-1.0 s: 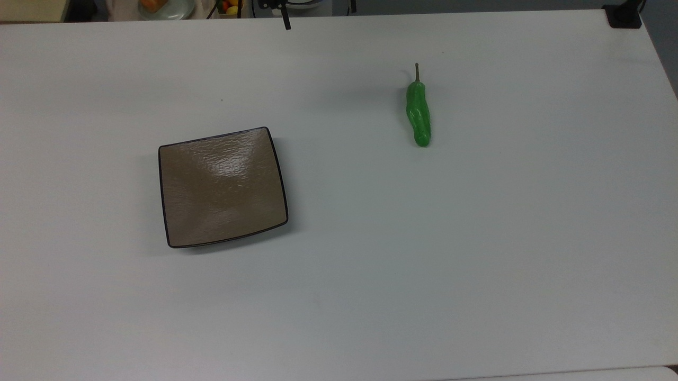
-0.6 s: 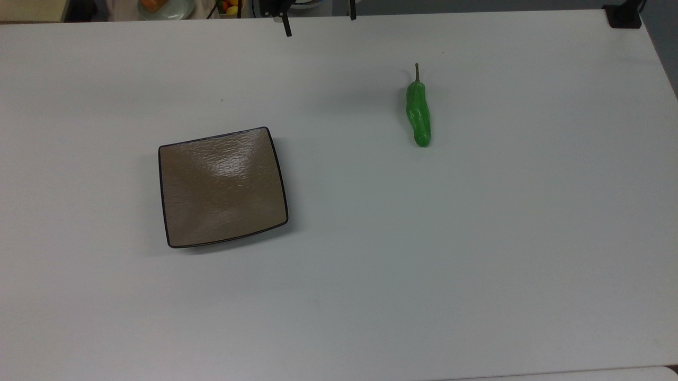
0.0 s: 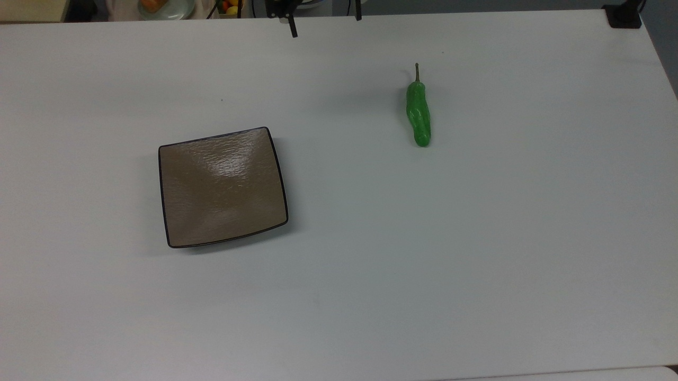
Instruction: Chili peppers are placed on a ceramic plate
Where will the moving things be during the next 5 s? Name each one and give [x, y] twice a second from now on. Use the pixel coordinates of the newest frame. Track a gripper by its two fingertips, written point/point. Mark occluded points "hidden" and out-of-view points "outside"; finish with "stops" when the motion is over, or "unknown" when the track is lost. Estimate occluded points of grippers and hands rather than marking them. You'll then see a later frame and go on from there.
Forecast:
green chili pepper: [418, 111] [418, 111] [418, 111] [418, 111] [418, 111] [418, 111] [418, 111] [414, 112] [417, 109] [393, 86] [301, 82]
gripper: [298, 32]/[356, 18] [347, 35]/[401, 20] [391, 61]/[442, 48] [388, 94]/[435, 83] [393, 104]/[436, 93] [392, 111]/[431, 103] [393, 114]/[430, 106] [402, 114]/[420, 111] [405, 113]/[424, 109] [379, 86]/[402, 82] [292, 80]/[318, 76]

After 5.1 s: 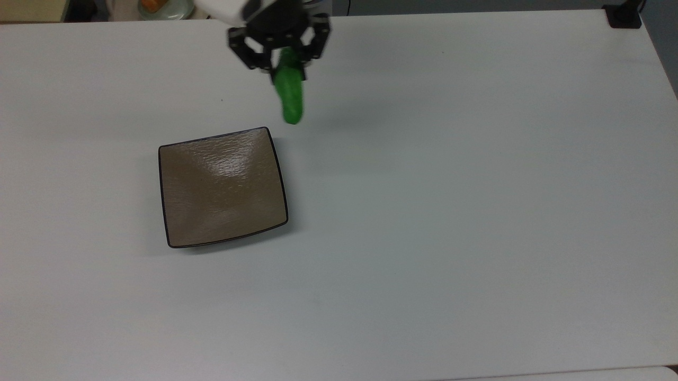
green chili pepper: [288, 81] [236, 112] [205, 158] [201, 178] [205, 185] [210, 186] stops
gripper: [279, 80]/[304, 76] [209, 100]/[234, 96] [193, 156]/[216, 153] [189, 177]/[211, 174] [193, 184]/[214, 180] [186, 185]/[223, 178] [176, 182]/[226, 174] [183, 107]/[241, 103] [234, 28]/[295, 29] outside [302, 21]/[362, 16]

